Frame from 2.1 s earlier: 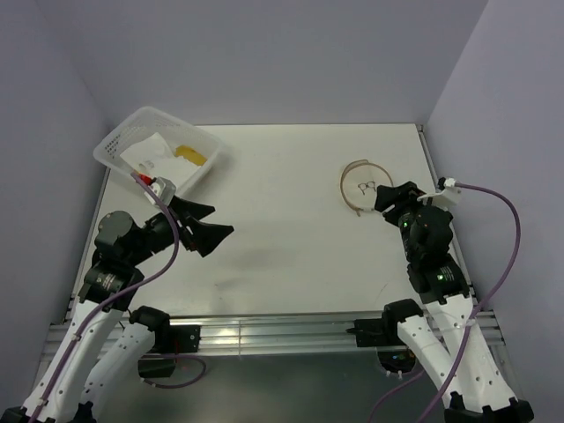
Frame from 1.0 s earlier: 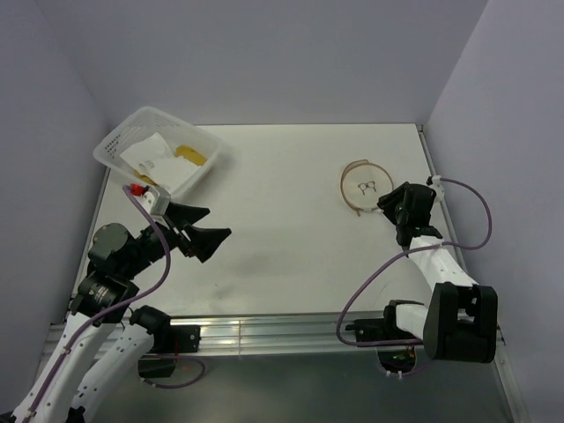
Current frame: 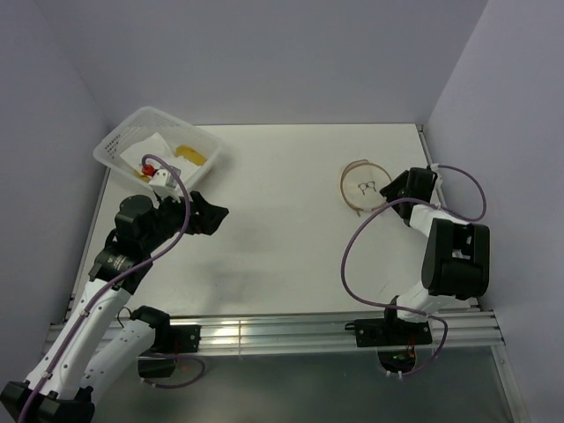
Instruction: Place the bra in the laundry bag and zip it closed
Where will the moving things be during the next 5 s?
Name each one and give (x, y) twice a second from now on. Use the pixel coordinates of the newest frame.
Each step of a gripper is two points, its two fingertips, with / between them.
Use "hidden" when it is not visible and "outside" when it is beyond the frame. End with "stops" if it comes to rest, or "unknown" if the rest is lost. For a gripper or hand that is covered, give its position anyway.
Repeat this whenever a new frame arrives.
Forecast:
round mesh laundry bag: (366, 186) (365, 184) (315, 187) (278, 210) (274, 214) (268, 214) (251, 207) (259, 212) (280, 223) (292, 231) (292, 231)
robot's left gripper: (201, 205)/(227, 209) (206, 205)/(230, 210) (216, 208)/(238, 211) (222, 209)/(242, 208) (236, 219)/(252, 217) (247, 207)/(247, 207) (214, 182)/(214, 182) (269, 201)/(269, 201) (296, 204)/(308, 207) (284, 190)/(300, 192) (156, 153)/(169, 144)
robot's right gripper: (383, 190)/(391, 200) (386, 190)/(388, 193) (337, 181)/(337, 181) (294, 197)/(294, 197) (289, 197)/(289, 197) (289, 195)/(288, 195) (281, 177)/(296, 178) (302, 193)/(322, 194) (351, 190)/(364, 195) (352, 198)/(358, 200) (338, 205)/(339, 205)

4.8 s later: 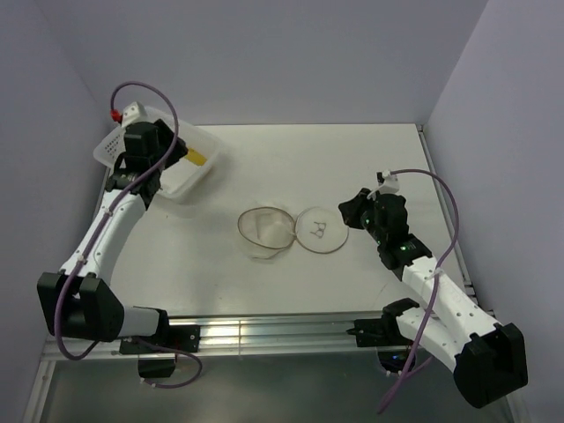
white bra: (159, 162) (159, 162) (161, 164) (163, 166) (169, 163) (174, 161) (184, 197) (184, 250) (185, 259) stops
robot's left gripper: (170, 151)/(183, 143) (145, 163)/(158, 155) (145, 162)/(160, 155) (160, 164)/(161, 164) (155, 146)/(155, 146) (157, 127)/(157, 127) (163, 152)/(163, 152) (167, 221)/(187, 210) (147, 190)/(169, 185) (159, 199)/(180, 199) (160, 199)/(182, 200)
robot's right gripper: (340, 205)/(341, 205) (333, 205)/(334, 206) (329, 208)/(330, 208) (326, 211)/(327, 211) (325, 211)/(327, 212) (326, 211)/(327, 211) (327, 211)/(328, 211) (301, 219)/(304, 218) (217, 237)/(230, 230) (191, 224)/(207, 220) (193, 221)/(207, 219)

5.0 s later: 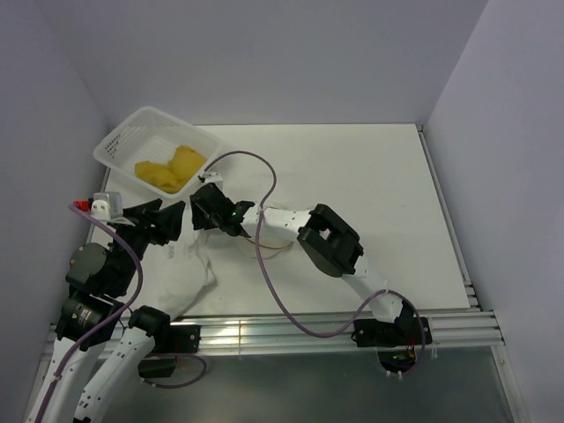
white bra: (185, 262) (187, 261) (196, 190) (234, 180) (228, 175) (229, 175) (235, 174) (244, 183) (227, 197) (227, 198) (233, 213)
robot's left gripper: (160, 199)/(182, 200) (163, 197)/(186, 199) (190, 187)/(212, 201) (201, 193)/(219, 214) (204, 194)/(226, 210) (215, 190)/(230, 203) (228, 191)/(228, 191) (228, 169)/(228, 169) (217, 160)/(217, 160) (218, 166)/(218, 166) (227, 179)/(227, 179)
robot's right gripper: (193, 222)/(206, 219) (201, 226)/(201, 226) (207, 163)/(207, 163) (247, 134)/(247, 134) (247, 134)/(247, 134) (247, 131)/(247, 131) (260, 139)/(260, 139) (274, 174)/(275, 171) (286, 216)/(297, 187) (261, 192)/(277, 170) (249, 217)/(253, 192)

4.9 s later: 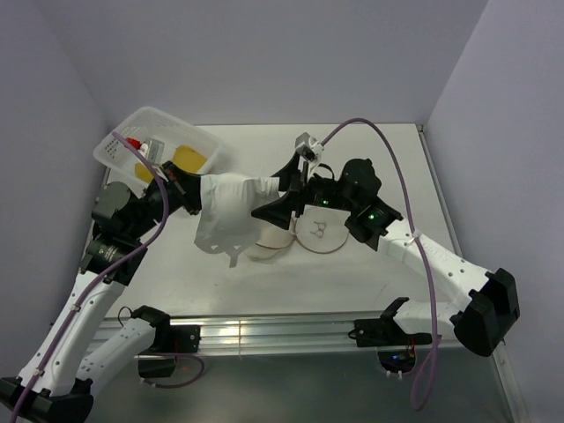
round mesh laundry bag: (292, 231) (292, 231) (292, 231) (292, 231) (292, 231) (292, 231) (289, 230) (284, 231) (274, 230) (276, 223) (281, 217)
white bra: (232, 211) (238, 220) (258, 207) (276, 186) (282, 181) (278, 192) (277, 212) (277, 230) (268, 234) (266, 223) (268, 218)
robot's left gripper: (226, 179)/(226, 179) (227, 179)/(227, 179) (205, 181)/(221, 183) (207, 211)/(218, 209) (231, 222)/(241, 218) (242, 221)/(242, 221) (243, 211)/(243, 211) (244, 206)/(244, 206) (261, 214)/(261, 214) (260, 216)/(260, 216) (264, 229)/(264, 229)
robot's right gripper: (252, 211)/(259, 186) (245, 222)/(246, 199) (252, 203)/(252, 203) (280, 182)/(280, 182) (284, 179)/(284, 179) (280, 187)/(280, 187) (276, 211)/(276, 211) (269, 237)/(269, 237) (263, 232)/(263, 232) (263, 221)/(263, 221) (265, 214)/(265, 214)

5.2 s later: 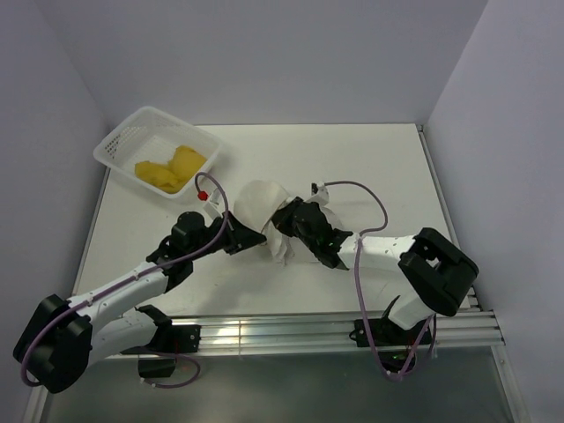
round mesh laundry bag: (282, 215) (279, 217) (275, 219) (275, 217) (278, 214) (287, 212) (285, 223) (281, 221) (283, 227) stops
white bra: (268, 218) (264, 219) (263, 222) (262, 221) (265, 221) (274, 224) (283, 233) (278, 239) (280, 250) stops
robot's left gripper: (265, 237)/(265, 237) (260, 238)/(260, 238) (251, 232)/(251, 232) (250, 231)/(250, 231) (247, 231)/(247, 231) (249, 221)/(249, 221) (250, 217)/(250, 217) (230, 228)/(241, 225) (257, 245)/(267, 247) (273, 256)/(286, 265) (277, 264)/(282, 267)
robot's right gripper: (271, 213)/(272, 214) (265, 212)/(285, 220) (304, 217)/(322, 223) (323, 231)/(335, 237) (329, 225)/(329, 225) (330, 187)/(330, 187) (319, 191)/(319, 191) (309, 190)/(309, 190) (309, 190)/(309, 190) (315, 187)/(315, 187) (315, 188)/(315, 188)

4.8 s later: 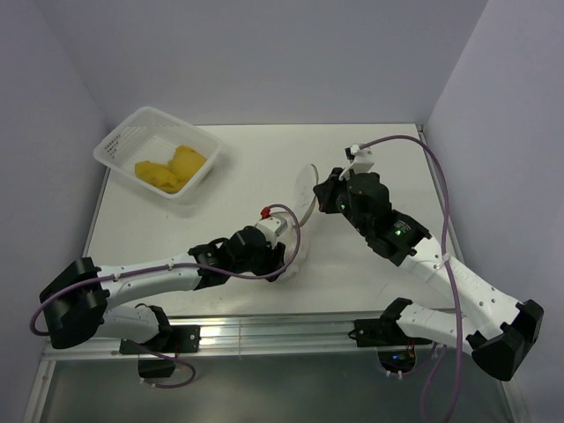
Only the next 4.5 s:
round mesh laundry bag: (287, 227) (286, 229) (283, 222) (277, 213) (275, 211) (275, 211) (275, 211) (274, 211) (273, 211) (271, 203)
white bra: (281, 250) (280, 250) (276, 238) (266, 223) (267, 219) (262, 219) (262, 219) (261, 218) (260, 218) (258, 213)
robot's left gripper: (272, 259)/(285, 268) (279, 263)/(284, 266) (277, 243)/(277, 243) (254, 214)/(254, 214) (257, 209)/(267, 208) (236, 196)/(252, 192) (228, 219)/(237, 214) (232, 213)/(240, 208) (237, 216)/(239, 215) (230, 205)/(230, 205)
robot's right gripper: (316, 187)/(316, 187) (315, 189)/(315, 189) (312, 191)/(312, 191) (306, 197)/(306, 197) (299, 203)/(299, 203) (305, 198)/(305, 198) (305, 197)/(305, 197) (304, 198)/(304, 198) (305, 197)/(305, 197) (309, 191)/(309, 191)

